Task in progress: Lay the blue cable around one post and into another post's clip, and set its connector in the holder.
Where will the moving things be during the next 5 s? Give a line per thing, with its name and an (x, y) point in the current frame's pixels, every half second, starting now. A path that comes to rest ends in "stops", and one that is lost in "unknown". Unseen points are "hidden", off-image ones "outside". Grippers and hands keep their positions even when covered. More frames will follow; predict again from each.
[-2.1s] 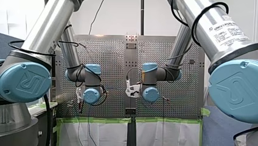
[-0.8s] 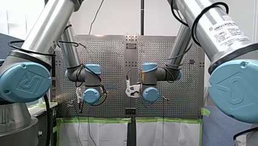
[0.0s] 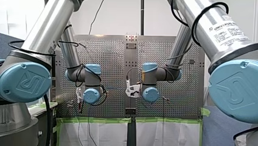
blue cable with connector: (92, 110) (92, 110) (92, 110) (92, 110) (92, 111) (91, 112) (91, 112) (91, 112) (92, 109) (93, 104) (94, 99)
robot's left gripper: (101, 89) (101, 89) (101, 89) (101, 89) (101, 90) (101, 90) (101, 90) (101, 92) (104, 88) (105, 82) (101, 72)
robot's right gripper: (140, 87) (140, 87) (140, 87) (140, 87) (140, 92) (140, 97) (140, 97) (139, 96) (141, 87) (138, 69) (136, 56)

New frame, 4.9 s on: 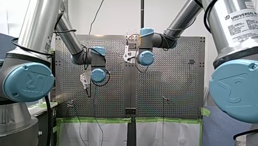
blue cable with connector: (94, 100) (92, 94) (89, 89) (83, 85) (77, 82) (73, 80) (72, 80) (71, 81) (71, 83) (71, 84) (72, 85)
robot's left gripper: (102, 74) (97, 61) (89, 50) (79, 39) (77, 33) (75, 32) (71, 35) (68, 38) (69, 45) (71, 48) (74, 52)
robot's right gripper: (137, 58) (132, 49) (127, 40) (120, 39) (115, 37) (114, 38) (115, 32) (115, 32) (115, 38) (117, 46) (118, 52)

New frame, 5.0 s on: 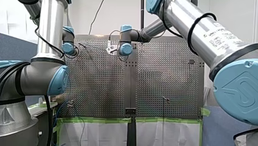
blue cable with connector: (72, 85) (76, 84) (77, 83) (79, 81) (82, 78) (87, 76) (91, 74) (98, 73) (105, 75) (109, 77) (110, 80)
robot's left gripper: (74, 52) (74, 56) (74, 56) (76, 56) (76, 56) (77, 56) stops
robot's right gripper: (118, 52) (122, 59) (131, 65) (137, 70) (150, 76) (162, 81) (179, 86) (191, 97) (204, 114) (211, 129) (212, 135)

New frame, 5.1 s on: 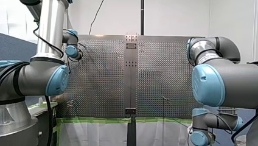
robot's left gripper: (79, 56) (79, 56) (80, 59) (80, 60) (81, 60) (81, 60) (81, 60) (82, 61) (82, 62) (77, 65) (78, 67)
robot's right gripper: (211, 137) outside (197, 140) (190, 131) (189, 120) (187, 108) (192, 97) (194, 89) stops

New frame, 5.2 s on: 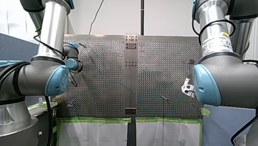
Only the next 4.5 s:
blue cable with connector: (112, 81) (114, 80) (115, 75) (116, 73) (117, 71) (118, 71) (119, 75) (119, 78) stops
robot's left gripper: (80, 68) (80, 67) (79, 67) (79, 67) (79, 72) (79, 77) (76, 69) (73, 68) (68, 65) (67, 64)
robot's right gripper: (193, 91) (200, 98) (214, 106) (224, 111) (227, 112) (227, 112) stops

